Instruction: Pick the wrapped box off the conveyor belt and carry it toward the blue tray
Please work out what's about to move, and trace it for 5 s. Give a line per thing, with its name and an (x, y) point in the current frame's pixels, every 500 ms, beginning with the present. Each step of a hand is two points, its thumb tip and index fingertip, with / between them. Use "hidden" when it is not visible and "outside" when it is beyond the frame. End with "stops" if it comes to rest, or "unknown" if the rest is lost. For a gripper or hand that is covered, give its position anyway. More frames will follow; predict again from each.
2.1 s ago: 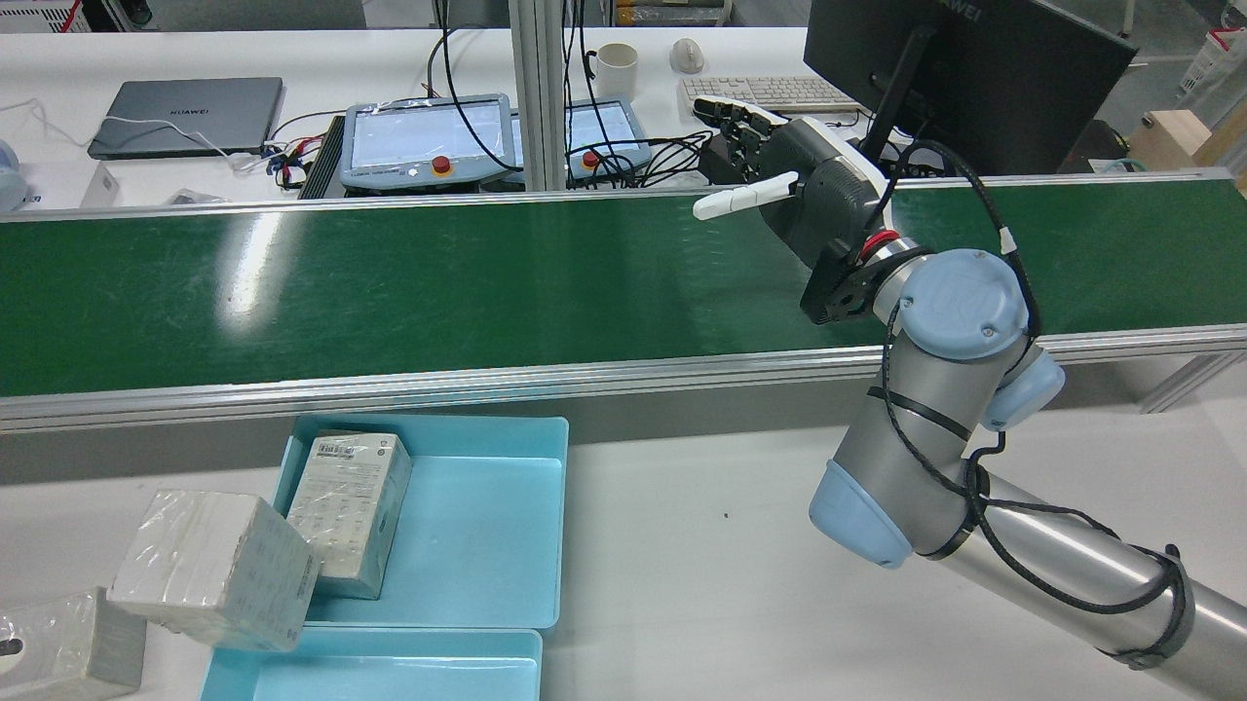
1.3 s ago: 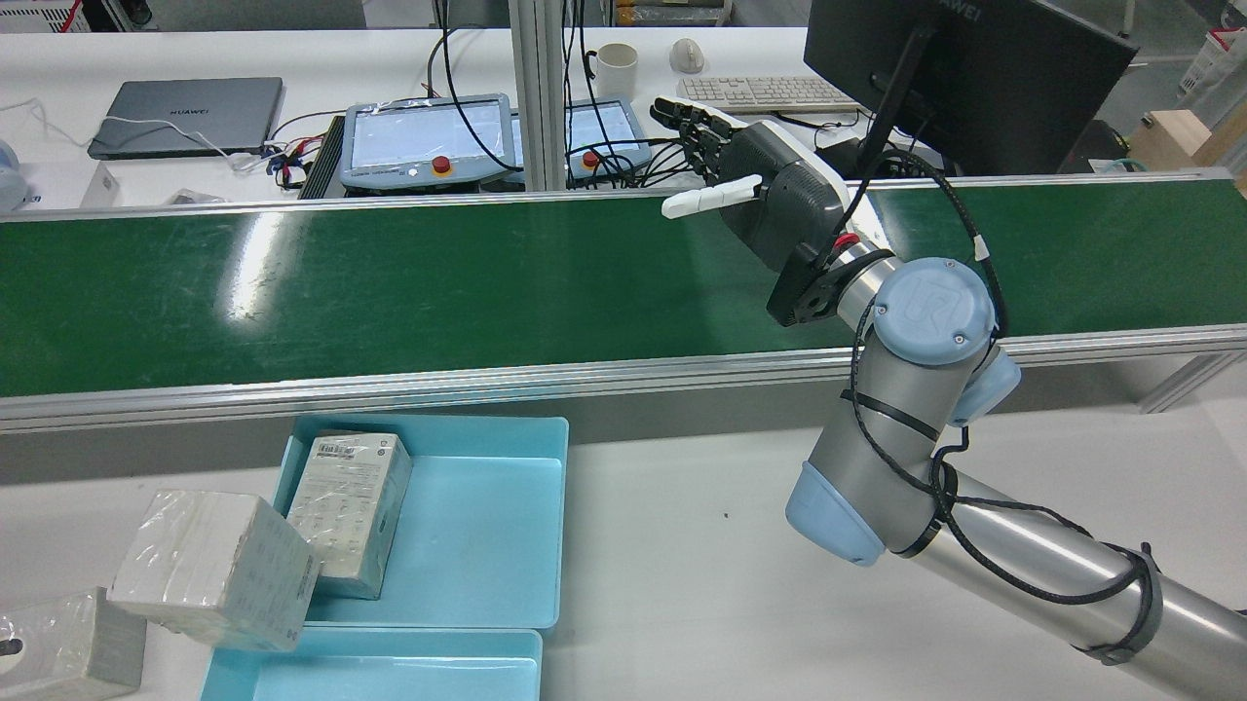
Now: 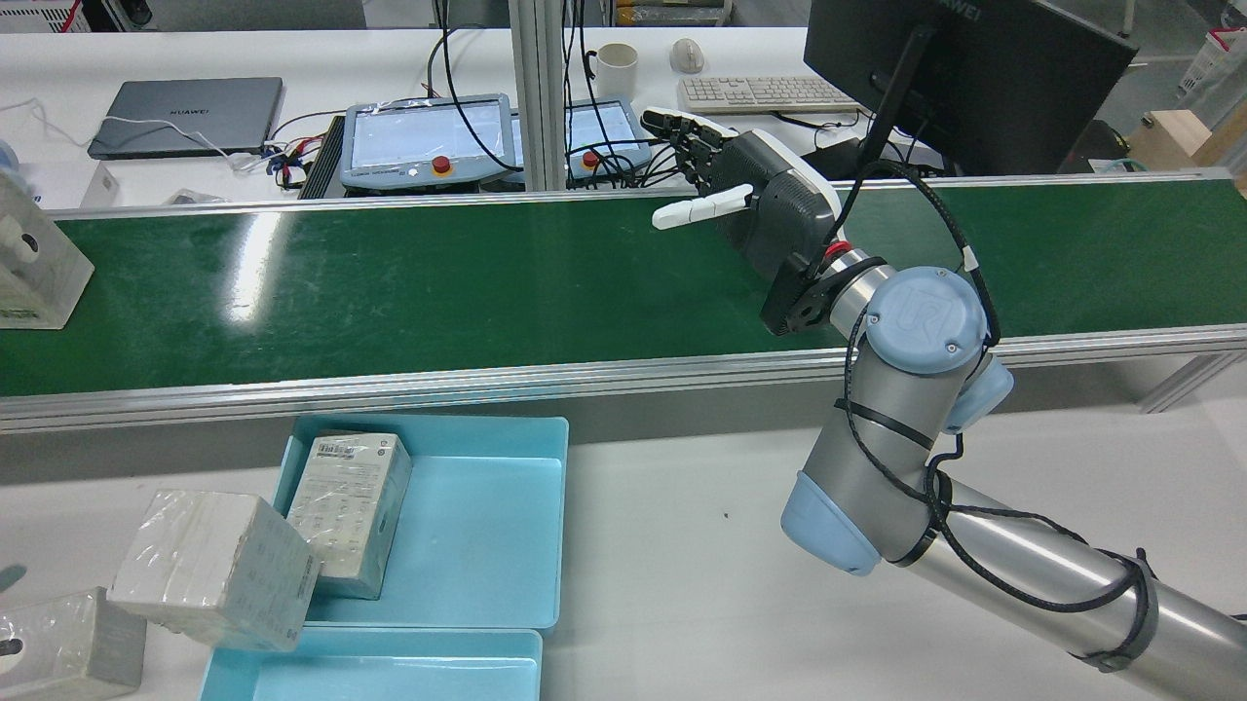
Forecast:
plastic-wrapped white box: (12, 247) (51, 239) (91, 236) (139, 234) (187, 232) (240, 230) (295, 228) (344, 226) (395, 224) (450, 221) (501, 219)
plastic-wrapped white box: (216, 569) (215, 568) (117, 537) hidden hidden hidden hidden hidden hidden hidden hidden
plastic-wrapped white box: (62, 648) (62, 648) (62, 648) (62, 648) (62, 648) (62, 648) (62, 648) (61, 644) (42, 571) (34, 550) (15, 515)
five-fingered robot hand: (655, 220)/(643, 117) (655, 216)/(641, 117) (666, 197)/(655, 97) (667, 199)/(657, 97) (668, 202)/(660, 97) (660, 216)/(651, 109) (651, 232)/(641, 123) (657, 238)/(649, 131) (658, 240)/(651, 135) (654, 241)/(649, 137) (649, 243)/(642, 136)

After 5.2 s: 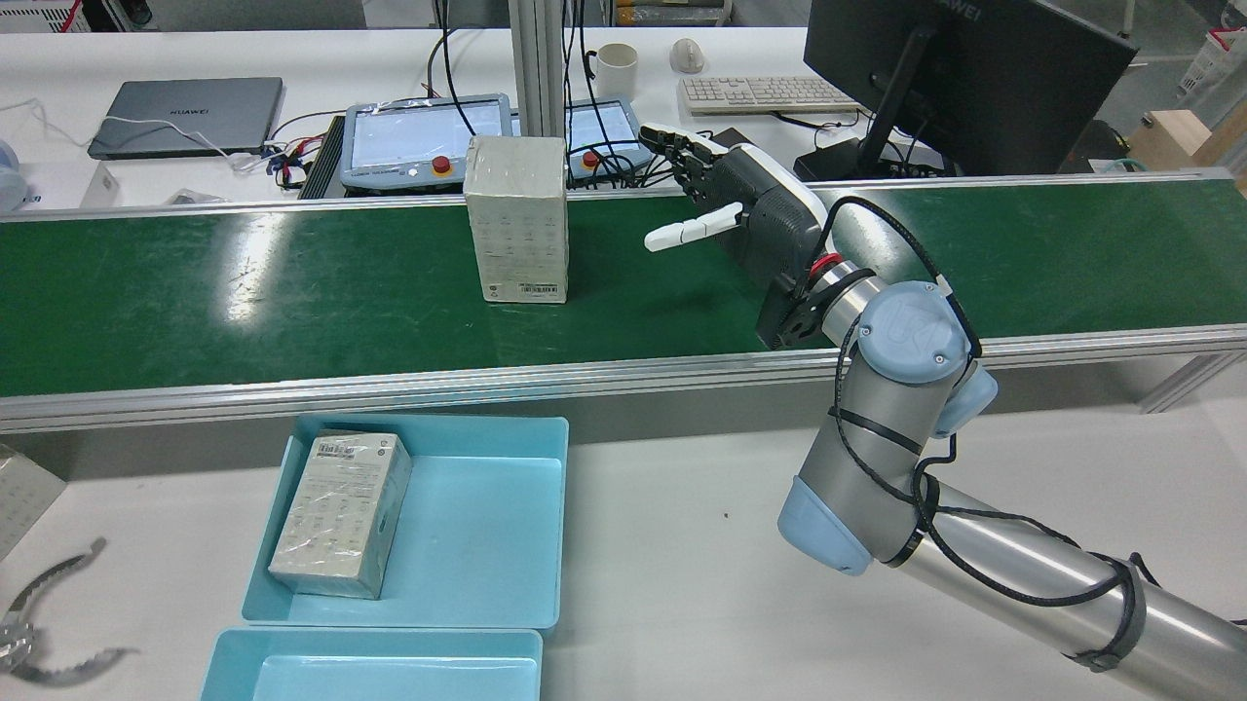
plastic-wrapped white box: (516, 218) (566, 217) (615, 215) (648, 215) (609, 216) (506, 216) (405, 237) (322, 300) (269, 308) (197, 317) (150, 306)
five-fingered robot hand: (647, 243)/(639, 134) (646, 247)/(632, 143) (643, 248)/(631, 150) (645, 255)/(639, 160) (613, 268)/(601, 165) (524, 276)/(498, 155) (434, 300)/(397, 170) (354, 355)/(313, 236) (311, 368)/(267, 241) (238, 383)/(201, 254) (193, 378)/(156, 236)

